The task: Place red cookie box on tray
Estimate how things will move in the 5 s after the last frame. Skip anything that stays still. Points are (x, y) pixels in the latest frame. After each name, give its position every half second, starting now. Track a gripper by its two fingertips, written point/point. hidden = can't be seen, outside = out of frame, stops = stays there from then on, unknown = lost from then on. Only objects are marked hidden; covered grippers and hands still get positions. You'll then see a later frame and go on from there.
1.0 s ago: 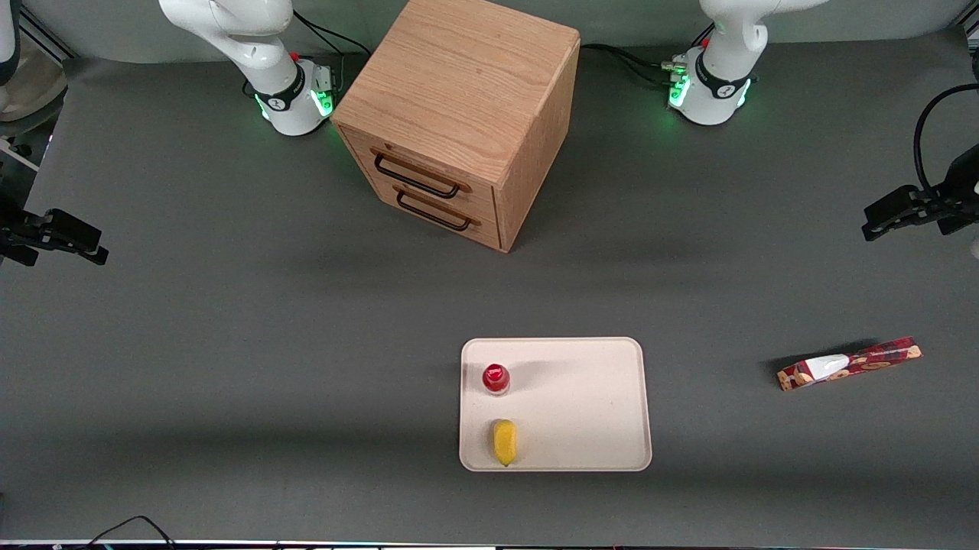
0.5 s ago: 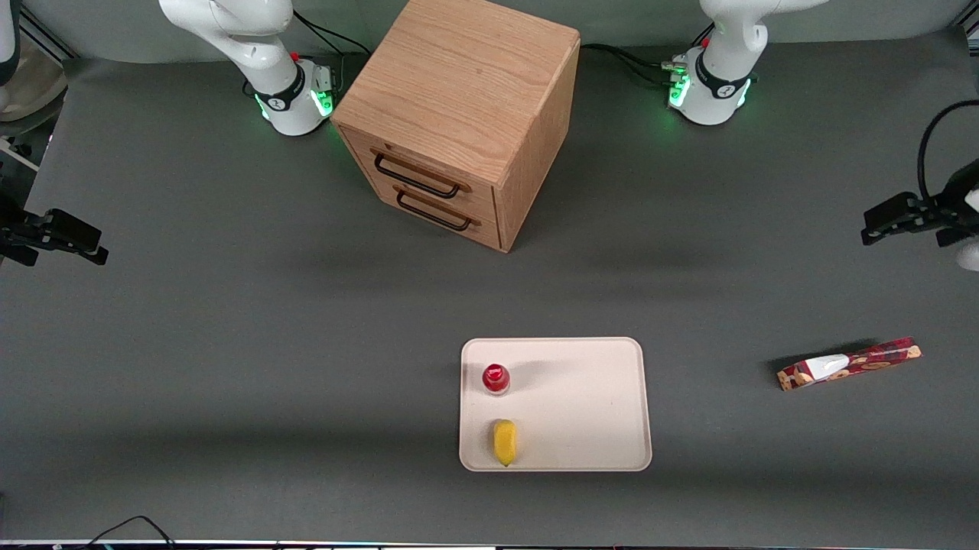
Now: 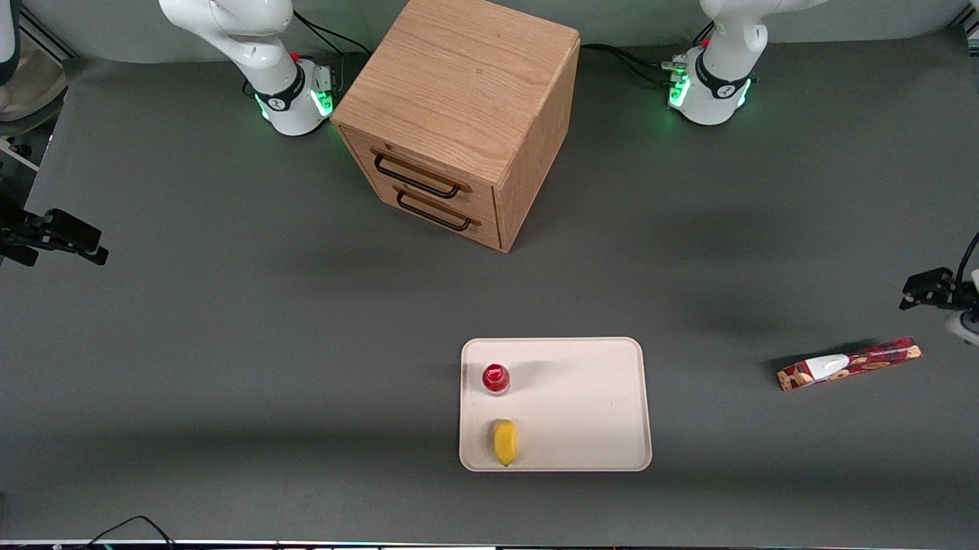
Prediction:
red cookie box: (849, 364) (849, 364) (849, 364) (852, 364) (869, 364) (872, 359) (837, 342) (715, 339) (642, 365) (626, 382) (624, 386)
gripper: (904, 305)/(965, 336) (867, 341)/(902, 384) (847, 346)/(873, 388) (838, 350)/(857, 381) (850, 365)/(851, 368) (893, 355)/(896, 357) (839, 336)/(844, 337) (701, 335)/(704, 335) (632, 363)/(635, 363) (617, 382)/(620, 382) (614, 385)/(628, 385)

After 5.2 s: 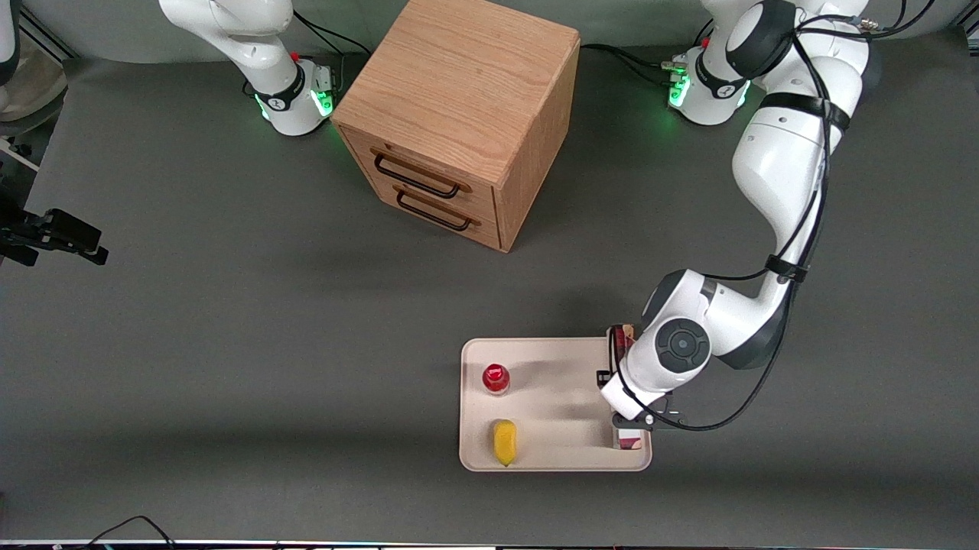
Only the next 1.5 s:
gripper: (612, 387)/(637, 387) (667, 382)/(718, 377) (747, 327)/(804, 317) (814, 240)/(876, 230)

